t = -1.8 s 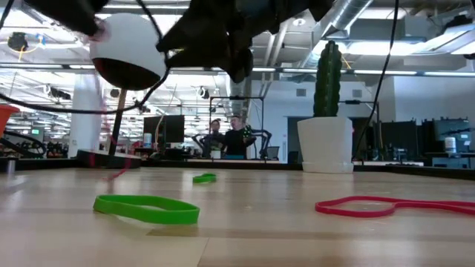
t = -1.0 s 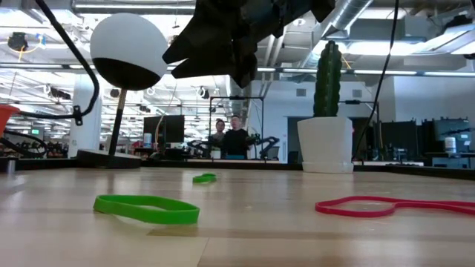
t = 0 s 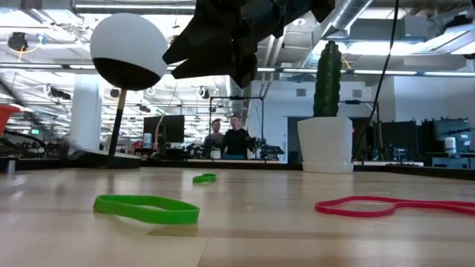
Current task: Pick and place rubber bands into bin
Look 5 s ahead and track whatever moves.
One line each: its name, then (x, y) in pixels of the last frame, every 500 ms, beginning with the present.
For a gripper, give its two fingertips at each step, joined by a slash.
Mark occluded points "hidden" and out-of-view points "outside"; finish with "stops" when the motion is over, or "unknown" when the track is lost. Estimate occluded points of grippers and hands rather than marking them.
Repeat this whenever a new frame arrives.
robot's left gripper: outside outside outside (62, 27)/(55, 21) (101, 51)/(98, 47) (108, 52)/(106, 49) (109, 52)/(106, 49) (110, 51)/(107, 48) (117, 45)/(115, 43) (129, 50)/(130, 50) (127, 58)/(128, 58)
robot's right gripper: (167, 62)/(174, 74) (180, 75)/(186, 87) (307, 46)/(307, 52) (451, 58)/(443, 75) outside outside outside outside outside outside outside

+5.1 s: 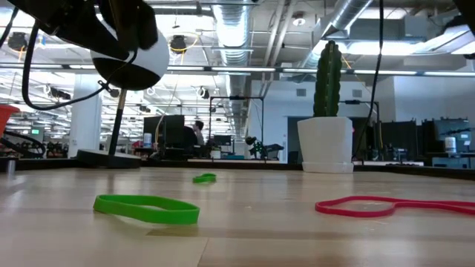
red rubber band: (396, 206) (396, 206) (396, 206) (396, 206) (396, 206) (396, 206) (396, 206) (396, 206) (395, 206) (394, 206) (341, 173)
robot's left gripper: (127, 58)/(128, 58) (127, 58)/(128, 58) (126, 58)/(128, 58) (126, 58)/(127, 58) (131, 52)/(131, 49) outside (317, 36)/(321, 24) (347, 158)/(358, 160) (325, 181)/(336, 182) (330, 203)/(342, 206) (329, 204)/(329, 204)
robot's right gripper: outside outside outside outside outside outside (436, 18)/(431, 25) (471, 61)/(455, 74) outside/(467, 108) outside/(465, 82) (474, 72)/(457, 84)

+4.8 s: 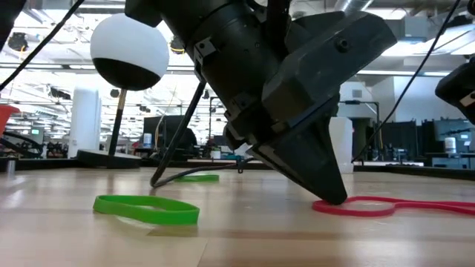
red rubber band: (393, 206) (262, 122) (131, 39) hidden hidden hidden hidden hidden hidden hidden hidden
robot's left gripper: (326, 212)/(329, 213) (270, 84)/(270, 84) outside outside outside outside (7, 26)/(0, 23) (156, 30)/(159, 30) (204, 149)/(208, 150) (209, 160)/(213, 161) (211, 178)/(216, 180)
robot's right gripper: outside/(464, 82) (472, 74)/(455, 86) (470, 75)/(453, 87) (433, 82)/(422, 92) (402, 95)/(395, 103) (396, 96)/(390, 104) (357, 98)/(355, 105) (336, 106)/(335, 112) (340, 117)/(339, 122) (343, 126)/(343, 131) (344, 125)/(343, 130)

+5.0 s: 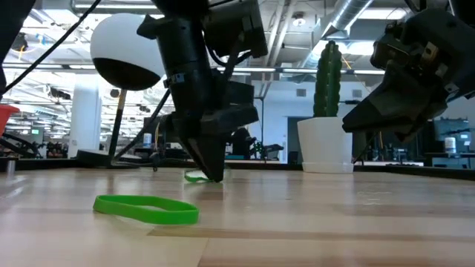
green rubber band: (206, 176) (206, 177) (190, 151) (168, 113) hidden hidden hidden hidden hidden hidden hidden
green rubber band: (146, 209) (146, 209) (146, 209) (146, 209) (146, 209) (146, 209) (146, 209) (146, 209) (147, 209) (140, 52) hidden
robot's left gripper: (211, 178)/(216, 180) (206, 179)/(209, 180) (200, 179)/(200, 179) (111, 41)/(111, 41) outside outside outside outside outside outside (29, 9)/outside
robot's right gripper: (344, 125)/(343, 130) (346, 127)/(345, 132) (346, 127)/(345, 132) (342, 127)/(342, 131) (320, 75)/(319, 82) (235, 65)/(237, 71) (195, 84)/(200, 90) (183, 169)/(189, 170) (163, 216)/(171, 212) (166, 170)/(166, 170) outside

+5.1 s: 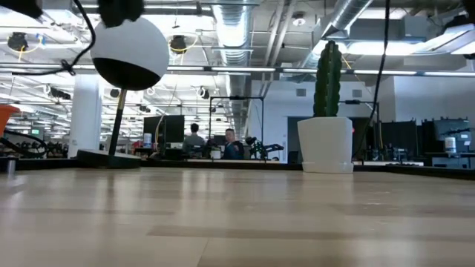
robot's left gripper: (38, 13)/(31, 3) (41, 24)/(36, 18) (44, 26)/(36, 24) (87, 15)/(87, 12) (64, 24)/(56, 9) (60, 21)/(50, 4) outside (112, 2)/outside (117, 38)/(110, 26) (113, 23)/(105, 11) (116, 33)/(110, 22)
robot's right gripper: outside outside outside outside outside outside outside outside outside outside (406, 5)/(391, 18)

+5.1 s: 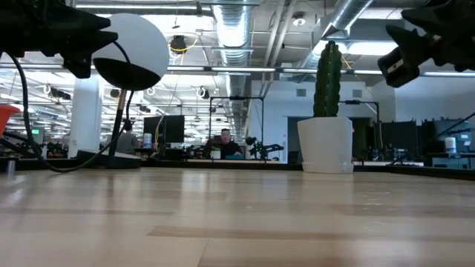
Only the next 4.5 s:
robot's left gripper: (116, 33)/(110, 23) (115, 60)/(108, 52) (110, 80)/(104, 72) stops
robot's right gripper: (403, 13)/(389, 25) (397, 30)/(385, 40) (388, 42)/(378, 51) stops

